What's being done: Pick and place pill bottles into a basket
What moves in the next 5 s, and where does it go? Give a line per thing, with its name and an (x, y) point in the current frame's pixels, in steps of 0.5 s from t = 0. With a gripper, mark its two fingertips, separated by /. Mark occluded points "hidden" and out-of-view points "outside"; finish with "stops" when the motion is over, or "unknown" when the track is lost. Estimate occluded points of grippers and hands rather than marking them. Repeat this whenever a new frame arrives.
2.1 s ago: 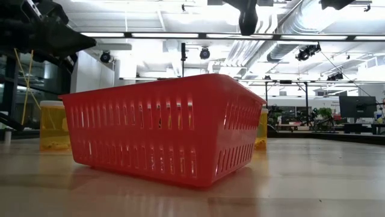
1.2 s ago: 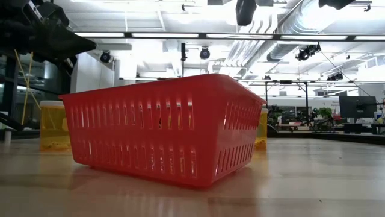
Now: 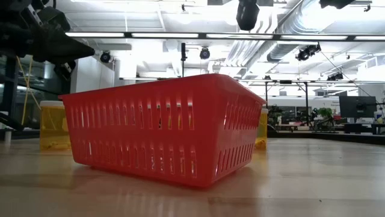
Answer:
white pill bottle: hidden hidden hidden hidden hidden hidden hidden (180, 0) (182, 1) (173, 8) (181, 24)
robot's right gripper: outside outside outside outside outside outside outside outside outside outside/(168, 10) (172, 0)/(178, 25)

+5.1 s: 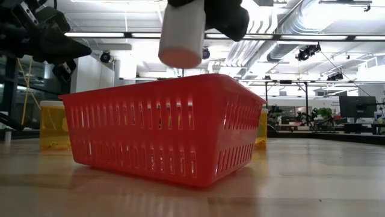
red plastic basket: (164, 129) (164, 129) (164, 129) (164, 129) (164, 129) (164, 129) (169, 130) (169, 130) (169, 130) (169, 130) (174, 121)
white pill bottle: (183, 28) (200, 45) (204, 65) (207, 82) (208, 96) (208, 104) (215, 124) (214, 126) (213, 127) (212, 129) (215, 125)
robot's right gripper: (172, 8)/(179, 32) (188, 26)/(193, 46) (193, 45)/(196, 61) (193, 67)/(197, 79) (197, 86)/(201, 94) (197, 93)/(201, 99) (206, 110)/(210, 114) (205, 110)/(209, 113) (207, 120)/(210, 122) (206, 122)/(210, 125) (208, 124)/(212, 127)

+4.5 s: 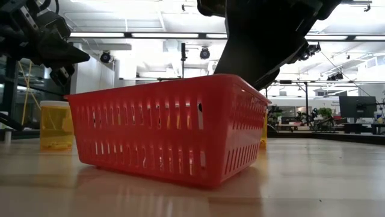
red plastic basket: (169, 130) (174, 121) (180, 123) (187, 129) (190, 131) stops
white pill bottle: (212, 129) (215, 125) (221, 125) (228, 125) (231, 125) stops
robot's left gripper: (88, 59)/(88, 57) (89, 59)/(88, 57) (89, 59)/(88, 57) (89, 59)/(88, 57) (89, 59)/(88, 57) (89, 59)/(88, 57) (89, 59)/(87, 56) (89, 60)/(86, 55) (89, 61)/(86, 54) (91, 62)/(88, 55) (94, 65)/(92, 59)
robot's right gripper: (206, 122)/(210, 125) (208, 124)/(212, 127) (215, 132)/(216, 134) (220, 133)/(219, 135) (224, 118)/(219, 124) (212, 91)/(208, 104) (194, 47)/(198, 66) outside/(180, 10) outside/(224, 9) (241, 47)/(241, 54) (250, 66)/(249, 77)

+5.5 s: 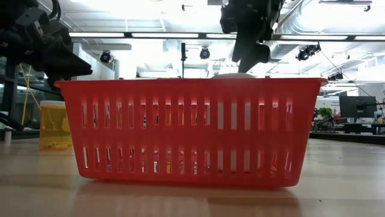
robot's right gripper: (233, 62)/(238, 75) (240, 57)/(237, 73) (247, 74)/(243, 84) (253, 96)/(245, 103) (253, 114)/(244, 117) (255, 123)/(246, 124) (249, 125)/(242, 125) (247, 131)/(241, 130) (251, 132)/(244, 132) stops

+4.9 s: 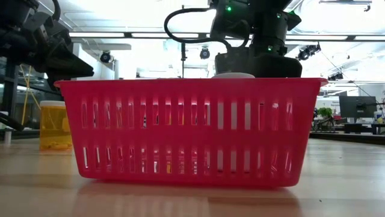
amber pill bottle: hidden hidden hidden hidden hidden hidden (209, 41) (196, 26) (183, 12) (176, 18) (177, 44)
robot's right gripper: (253, 133)/(247, 132) (252, 133)/(247, 132) (252, 133)/(247, 132) (252, 132)/(248, 131) (232, 108)/(230, 111) (217, 76)/(216, 83) (201, 35)/(203, 50) (184, 11)/(191, 32) (176, 7)/(184, 33) outside/(168, 31) (162, 38)/(170, 64)

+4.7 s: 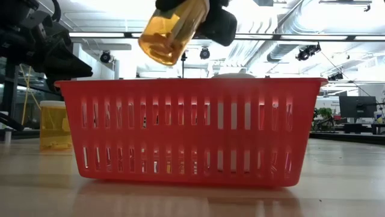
amber pill bottle: (174, 25) (178, 57) (183, 75) (188, 90) (187, 112) (185, 123) (186, 124) (186, 125) (187, 126) stops
robot's right gripper: (159, 14)/(168, 43) (164, 53)/(170, 74) (171, 75)/(173, 91) (179, 89)/(177, 100) (169, 90)/(166, 101) (167, 92)/(163, 101) (167, 91)/(163, 100) (172, 93)/(167, 104) (169, 90)/(165, 105) (117, 18)/(133, 48) outside

